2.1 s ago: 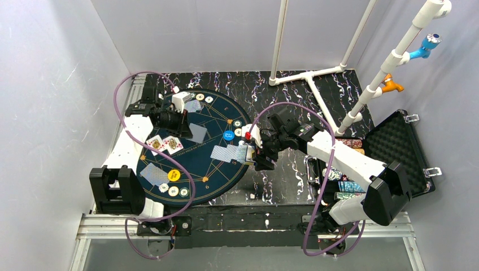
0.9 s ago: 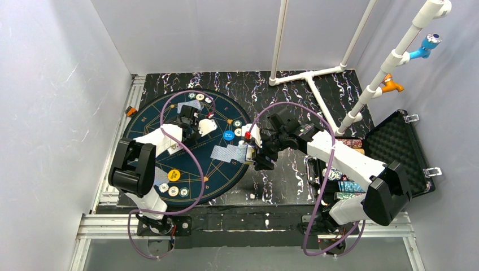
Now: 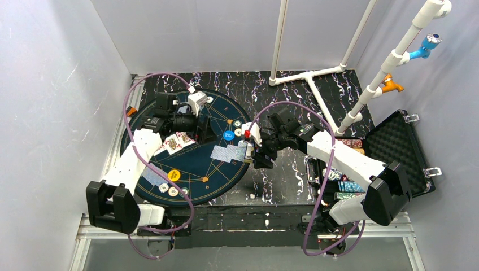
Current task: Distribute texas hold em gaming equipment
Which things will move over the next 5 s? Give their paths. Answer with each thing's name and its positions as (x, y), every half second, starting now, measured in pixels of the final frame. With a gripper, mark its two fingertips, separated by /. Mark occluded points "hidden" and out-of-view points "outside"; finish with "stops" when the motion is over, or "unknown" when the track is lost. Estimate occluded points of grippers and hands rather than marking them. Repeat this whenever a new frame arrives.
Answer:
blue-backed playing card: (242, 152) (242, 152) (241, 153) (239, 154) (239, 154) (239, 154) (237, 153) (236, 152) (234, 151) stops
left gripper: (216, 140)/(214, 133) (229, 148)/(228, 142) (233, 153)/(232, 148) (236, 158)/(235, 153) (237, 157)/(236, 154) (237, 156)/(237, 154) (238, 154)/(238, 152) (235, 154)/(235, 151) (227, 149)/(227, 147) (226, 148)/(226, 145) (231, 151)/(231, 149)

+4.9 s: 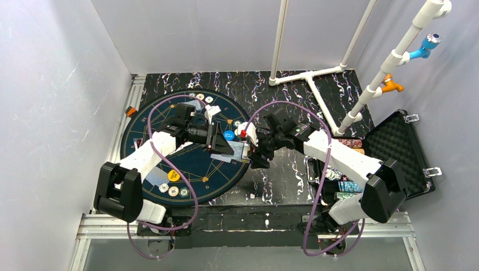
blue-backed playing card: (234, 150) (217, 131) (204, 121) (202, 130) (200, 138) stops
left gripper: (234, 154)/(234, 152) (214, 134)/(214, 132) (201, 124)/(201, 121) (199, 131)/(199, 129) (197, 137)/(196, 135) (198, 133)/(195, 131) (200, 131)/(195, 128) (214, 130)/(213, 123) (232, 142)/(231, 135) (236, 146)/(235, 139) (231, 142)/(230, 136)

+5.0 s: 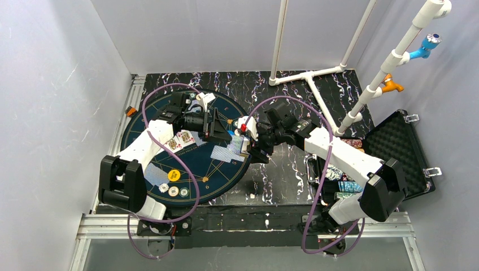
left gripper: (231, 141)/(230, 136) (238, 146)/(238, 143) (235, 147)/(235, 145) (231, 145)/(231, 143) (228, 143)/(228, 141) (226, 140)/(226, 137) (224, 138)/(224, 136) (227, 141)/(227, 139) (229, 145)/(229, 143) stops

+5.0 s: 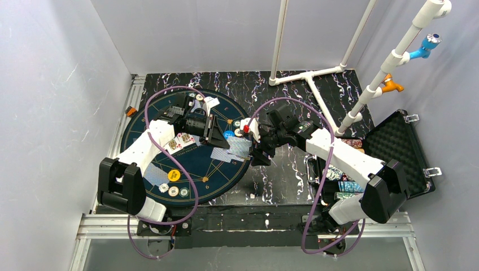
blue-backed playing card: (239, 147) (237, 146) (237, 145) (237, 144) (237, 140) (228, 126) (214, 120) (209, 124) (213, 130) stops
left gripper: (230, 148)/(230, 146) (228, 148)/(228, 145) (226, 147)/(226, 144) (226, 145)/(226, 143) (227, 141)/(227, 139) (218, 128)/(218, 126) (206, 121)/(206, 119) (203, 122)/(202, 120) (208, 126)/(208, 123) (213, 131)/(215, 126) (218, 135)/(222, 128)

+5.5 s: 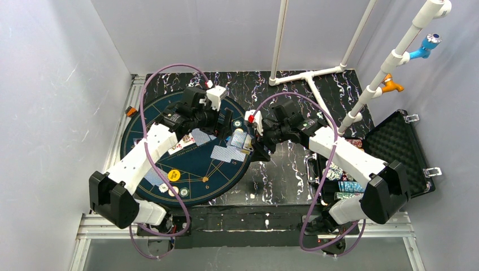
card deck in a blue and yellow box: (243, 141) (243, 141) (242, 141) (245, 144) (246, 143) (245, 142) (229, 134) (186, 112) (163, 105) (160, 109) (159, 111)
left gripper: (223, 140)/(230, 131) (221, 142)/(229, 133) (219, 144)/(228, 135) (232, 152)/(241, 142) (234, 135)/(234, 128) (246, 145)/(245, 139) (231, 139)/(230, 135) (184, 116)/(183, 112) (159, 109)/(159, 104) (156, 113)/(158, 108) (148, 123)/(152, 119)
right gripper: (251, 157)/(251, 144) (251, 157)/(251, 144) (251, 157)/(251, 144) (251, 157)/(251, 144) (251, 157)/(251, 144) (251, 156)/(252, 142) (251, 154)/(254, 140) (253, 150)/(260, 139) (256, 148)/(267, 142) (258, 148)/(273, 149) (260, 149)/(275, 151)

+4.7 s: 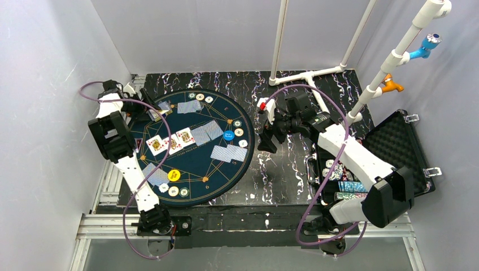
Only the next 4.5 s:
dark triangular marker with pink edges: (138, 144) (138, 144) (138, 144) (136, 144) (140, 143) (180, 149) (192, 162) (192, 158) stops
left gripper: (155, 115)/(158, 110) (143, 127)/(149, 123) (132, 139)/(140, 137) (132, 145)/(139, 143) (136, 146)/(142, 141) (175, 152)/(181, 147) (188, 164)/(194, 159) (189, 161)/(197, 155) (190, 157)/(201, 150) (189, 157)/(205, 143)
right gripper: (259, 148)/(275, 151) (261, 150)/(276, 151) (263, 152)/(277, 150) (263, 153)/(278, 151) (264, 153)/(278, 151) (268, 154)/(283, 153) stops

